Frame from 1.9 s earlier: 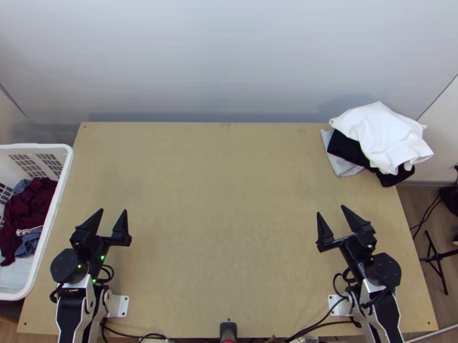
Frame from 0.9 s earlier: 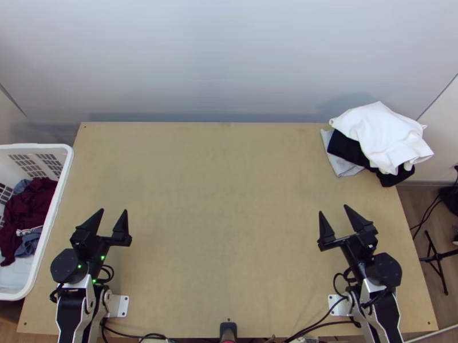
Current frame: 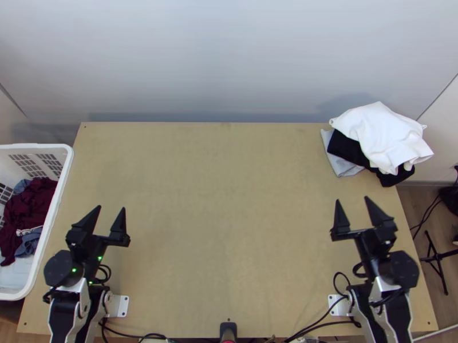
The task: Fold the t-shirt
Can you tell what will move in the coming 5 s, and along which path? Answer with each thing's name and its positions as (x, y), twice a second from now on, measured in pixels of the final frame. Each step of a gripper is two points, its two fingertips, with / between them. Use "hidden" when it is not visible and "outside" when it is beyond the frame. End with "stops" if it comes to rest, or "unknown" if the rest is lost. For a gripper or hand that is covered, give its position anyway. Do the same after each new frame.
robot's left gripper: (102, 205)/(127, 208) (80, 185)/(108, 185) (85, 150)/(112, 145) (91, 131)/(116, 126) (51, 146)/(77, 137) (16, 170)/(41, 162) outside/(22, 181) (5, 203)/(26, 194) (7, 199)/(29, 192) (17, 201)/(30, 197) (18, 200)/(18, 200)
robot's right gripper: (336, 199)/(366, 196) (353, 151)/(388, 149) (342, 118)/(374, 117) (324, 100)/(354, 100) (284, 112)/(309, 109) (260, 133)/(284, 126) (262, 147)/(285, 140) (262, 152)/(286, 144) (265, 156)/(288, 148) (267, 159)/(290, 151) (269, 160)/(292, 152)

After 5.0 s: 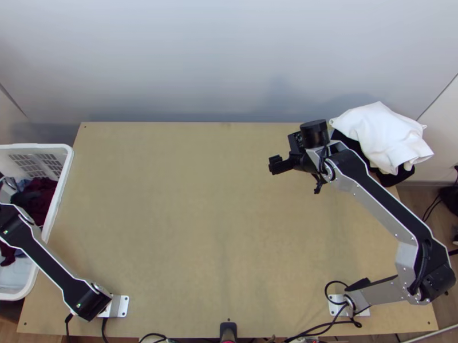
maroon t-shirt: (26, 212) (22, 205) (20, 188) (33, 157) (72, 144) (132, 164) (185, 187) (234, 212) (254, 222) stops
robot's left gripper: (18, 200)/(18, 200) outside outside outside (56, 77)/(56, 77) (170, 99)/(170, 99) (268, 147)/(268, 147) (332, 178)/(336, 182) (254, 164)/(279, 195) (141, 165)/(169, 181) (100, 193)/(128, 200)
robot's right gripper: (269, 160)/(292, 152) (269, 162)/(292, 155) (269, 164)/(292, 157) (272, 170)/(295, 162) (283, 167)/(307, 163) (306, 161)/(329, 163) (319, 162)/(341, 167) (320, 166)/(341, 173) (320, 167)/(341, 173) (280, 162)/(304, 160) (233, 166)/(256, 156)

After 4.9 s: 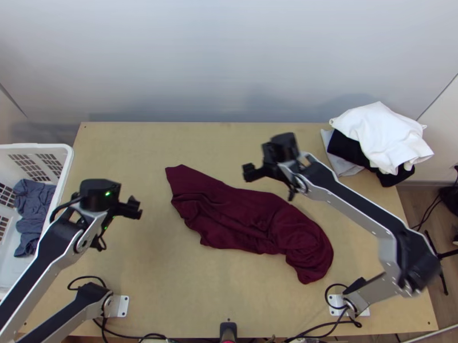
maroon t-shirt: (254, 222) (254, 222) (254, 222) (254, 222) (254, 220) (246, 197) (242, 176) (242, 165) (245, 165) (246, 165) (249, 159)
robot's left gripper: (104, 188)/(132, 196) (89, 208)/(118, 212) (84, 214)/(112, 217) (82, 213)/(111, 215) (83, 209)/(112, 212) (119, 198)/(144, 209) (176, 196)/(195, 215) (245, 203)/(260, 225) (273, 206)/(289, 226) (287, 221)/(299, 240) (279, 200)/(279, 200)
robot's right gripper: (241, 165)/(264, 157) (202, 169)/(223, 158) (178, 177)/(198, 164) (181, 184)/(198, 172) (186, 169)/(187, 169) (192, 122)/(193, 121) (216, 69)/(217, 69) (229, 61)/(230, 60) (236, 65)/(238, 65) (245, 65)/(246, 65) (258, 61)/(259, 61)

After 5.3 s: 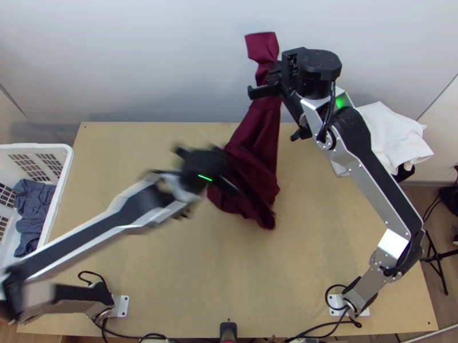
maroon t-shirt: (252, 151) (225, 126) (212, 114) (252, 157) (265, 169) (267, 176) (266, 182) (265, 185) (266, 187) (267, 184) (267, 163)
robot's left gripper: (228, 151)/(228, 151) (82, 96)/(83, 96) (50, 100)/(50, 100) (90, 144)/(112, 150) (112, 155)/(131, 164) (153, 140)/(169, 149) (193, 146)/(204, 156) (193, 159)/(201, 170) (192, 173)/(197, 184) (196, 187)/(196, 188) (186, 134)/(186, 134)
robot's right gripper: (273, 59)/(275, 59) (335, 34)/(337, 34) (363, 23)/(364, 23) (332, 64)/(333, 65) (333, 98)/(334, 97) (363, 132)/(365, 132) (360, 161)/(361, 161) (361, 166)/(363, 166) (362, 168)/(363, 168) (362, 167)/(363, 167) (368, 133)/(370, 133)

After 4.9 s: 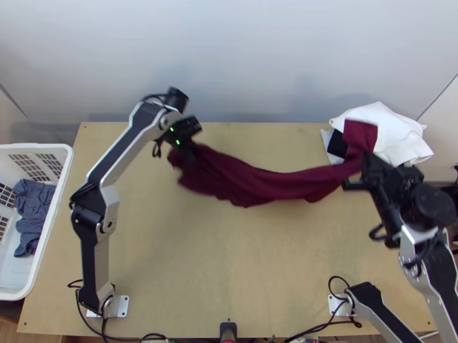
maroon t-shirt: (268, 174) (262, 120) (251, 167) (248, 179) (250, 179) (250, 174) (248, 166) (256, 182) (257, 205) (251, 221) (247, 233)
robot's left gripper: (192, 149)/(192, 149) (154, 95)/(155, 95) (160, 150)/(172, 160) (159, 169)/(171, 180) (179, 168)/(191, 178) (184, 174)/(193, 180) (184, 148)/(184, 148) (143, 103)/(143, 103) (142, 217)/(152, 235) (150, 223)/(164, 247) (173, 220)/(188, 241)
robot's right gripper: (366, 147)/(367, 147) (389, 90)/(391, 91) (356, 167)/(357, 167) (353, 202)/(354, 202) (356, 205)/(358, 205) (360, 205)/(361, 205) (358, 201)/(359, 201) (366, 188)/(367, 188) (373, 196)/(374, 196) stops

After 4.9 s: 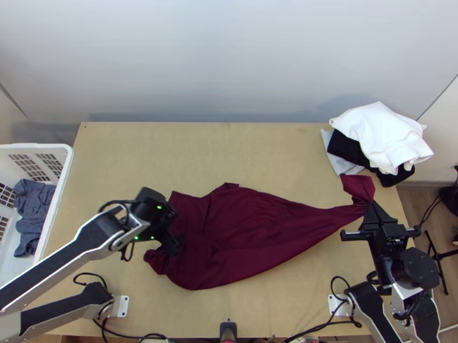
maroon t-shirt: (246, 233) (248, 232) (263, 216) (269, 167) (242, 128) (232, 130) (227, 124) (227, 124) (231, 140) (222, 196) (221, 220)
robot's left gripper: (170, 216)/(185, 237) (179, 234)/(192, 253) (188, 232)/(188, 232) (139, 143)/(139, 143) (81, 93)/(81, 93) (68, 84)/(68, 84) (63, 84)/(63, 84) (62, 82)/(62, 82) (41, 90)/(41, 90) (13, 149)/(13, 149) (99, 181)/(99, 181)
robot's right gripper: (368, 196)/(369, 196) (372, 196)/(374, 195) (393, 174)/(395, 174) (447, 95)/(449, 95) (449, 49)/(451, 49) (444, 44)/(446, 44) (429, 52)/(431, 52) (430, 60)/(432, 60) outside outside (372, 150)/(373, 150)

